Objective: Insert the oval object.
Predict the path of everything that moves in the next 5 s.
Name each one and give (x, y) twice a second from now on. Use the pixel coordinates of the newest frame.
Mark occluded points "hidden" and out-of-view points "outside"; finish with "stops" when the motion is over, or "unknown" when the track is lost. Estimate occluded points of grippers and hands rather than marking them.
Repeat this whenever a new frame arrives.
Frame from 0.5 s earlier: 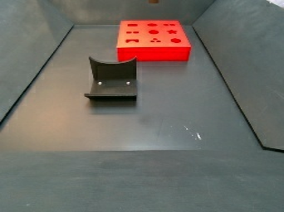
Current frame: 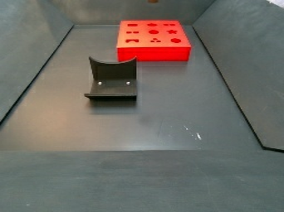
brown oval peg: (153, 1) hidden hidden hidden (151, 0) (152, 3) (152, 4) (151, 8) (150, 9) stops

